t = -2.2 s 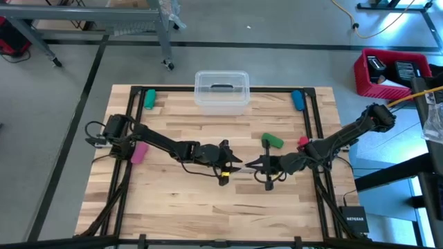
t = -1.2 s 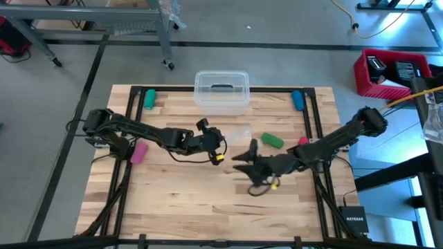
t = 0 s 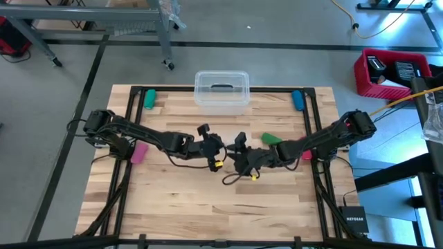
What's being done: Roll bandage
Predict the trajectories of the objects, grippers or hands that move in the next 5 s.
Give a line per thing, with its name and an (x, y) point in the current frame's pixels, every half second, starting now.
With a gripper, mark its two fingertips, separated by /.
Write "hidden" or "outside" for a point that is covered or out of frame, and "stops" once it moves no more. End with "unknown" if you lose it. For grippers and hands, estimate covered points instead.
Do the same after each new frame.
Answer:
green bandage roll: (273, 140) (273, 140) (273, 140) (273, 140) (273, 140) (273, 140) (273, 141) (274, 142) (279, 144) (278, 143) (262, 144)
clear plastic bag: (234, 142) (230, 145) (226, 150) (226, 152) (227, 151) (227, 151) (227, 150) (227, 150) (227, 150) (227, 151) (226, 154)
robot's right gripper: (227, 153)/(226, 146) (228, 158)/(226, 152) (228, 164)/(226, 157) (227, 167)/(226, 159) (239, 163)/(238, 155) (260, 144)/(262, 136) (264, 139)/(267, 130) (263, 141)/(266, 133) (270, 143)/(274, 135) (272, 140)/(274, 136) (256, 141)/(256, 137)

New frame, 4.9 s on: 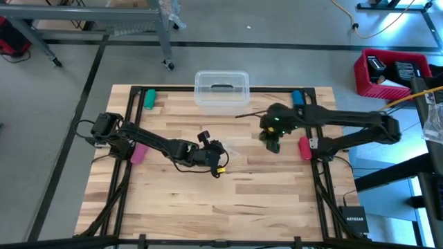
green bandage roll: (269, 142) (245, 153) (237, 158) (235, 159) (235, 158) (236, 156) (236, 154) (235, 154) (235, 159) stops
clear plastic bag: (227, 152) (227, 157) (228, 158) (230, 158) (232, 157) (233, 157) (233, 155) (234, 155) (235, 158) stops
robot's left gripper: (222, 148)/(222, 149) (231, 155)/(231, 155) (231, 155)/(231, 155) (232, 151)/(232, 151) (234, 151)/(234, 152) (236, 153)/(236, 154) (238, 152)/(238, 152) (236, 152)/(236, 152) (233, 151)/(233, 152) stops
robot's right gripper: (262, 140)/(262, 136) (241, 154)/(240, 149) (232, 161)/(231, 156) (234, 165)/(232, 160) (233, 161)/(231, 156) (235, 157)/(234, 153) (237, 158)/(237, 151) (241, 159)/(241, 146) (254, 164)/(253, 154) (246, 163)/(246, 153) (246, 153)/(246, 152)

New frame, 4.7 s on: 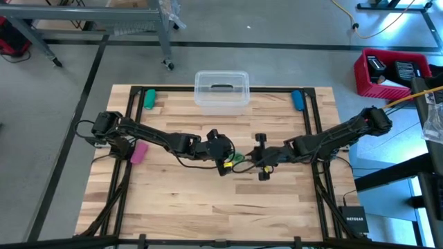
robot's left gripper: (233, 151)/(233, 152) (232, 157)/(232, 157) (234, 159)/(235, 160) (223, 152)/(224, 158) (219, 158)/(219, 164) (220, 159)/(220, 164) stops
robot's right gripper: (246, 160)/(246, 155) (247, 154)/(247, 153) (252, 156)/(252, 156) (253, 157)/(253, 157) (252, 157)/(252, 157) (251, 157)/(251, 157) (251, 157)/(251, 157) (255, 156)/(255, 152) (227, 166)/(227, 156) (221, 164)/(221, 157) (224, 160)/(224, 159)

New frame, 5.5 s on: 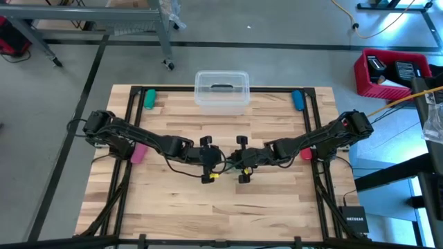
green bandage roll: (233, 163) (234, 165) (233, 164) (233, 164) (234, 164) (234, 165) (239, 164) (240, 164) (240, 165) (240, 165) (245, 166)
clear plastic bag: (233, 163) (233, 165) (233, 164) (233, 164) (233, 164) (234, 165) (238, 164) (239, 164) (239, 165) (239, 165) (244, 166)
robot's left gripper: (220, 161)/(220, 161) (223, 156)/(224, 160) (223, 159)/(223, 162) (225, 158)/(225, 162) (225, 160)/(225, 161) (225, 153)/(225, 153) (221, 146)/(221, 146) (227, 155)/(227, 158) (230, 151)/(231, 157) (232, 156)/(232, 156) (233, 155)/(233, 155)
robot's right gripper: (227, 161)/(227, 159) (227, 161)/(227, 160) (227, 161)/(227, 159) (227, 161)/(227, 159) (227, 161)/(227, 159) (227, 157)/(227, 156) (234, 154)/(235, 152) (234, 154)/(235, 152) (234, 156)/(234, 154) (234, 156)/(234, 154) (240, 156)/(240, 154)

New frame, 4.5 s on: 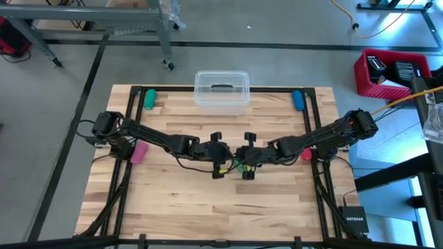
robot's left gripper: (232, 156)/(232, 156) (233, 155)/(233, 155) (235, 153)/(235, 154) (238, 151)/(239, 156) (239, 152)/(239, 153) (234, 135)/(234, 135) (236, 148)/(236, 149) (237, 151)/(238, 155) (240, 149)/(240, 155) (238, 151)/(238, 151) (239, 151)/(239, 151)
robot's right gripper: (234, 156)/(234, 154) (240, 156)/(240, 154) (245, 154)/(245, 153) (242, 155)/(242, 153) (241, 154)/(241, 153) (244, 154)/(244, 153) (247, 154)/(248, 153) (244, 155)/(245, 154) (240, 156)/(240, 154) (240, 156)/(240, 155) (249, 160)/(248, 154)

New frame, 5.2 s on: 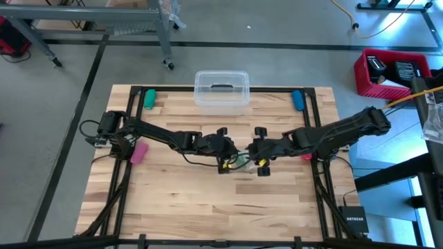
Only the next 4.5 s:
green bandage roll: (241, 161) (242, 161) (242, 161) (243, 161) (244, 161) (250, 161) stops
clear plastic bag: (242, 161) (243, 161) (243, 161) (243, 161) (244, 161) (250, 161) stops
robot's right gripper: (248, 158)/(247, 150) (241, 156)/(241, 152) (241, 154)/(241, 153) (243, 153)/(243, 152) (243, 153)/(243, 152) (246, 153)/(247, 152) (249, 152)/(249, 151) (246, 152)/(246, 151) (246, 153)/(246, 151) (256, 153)/(256, 152)

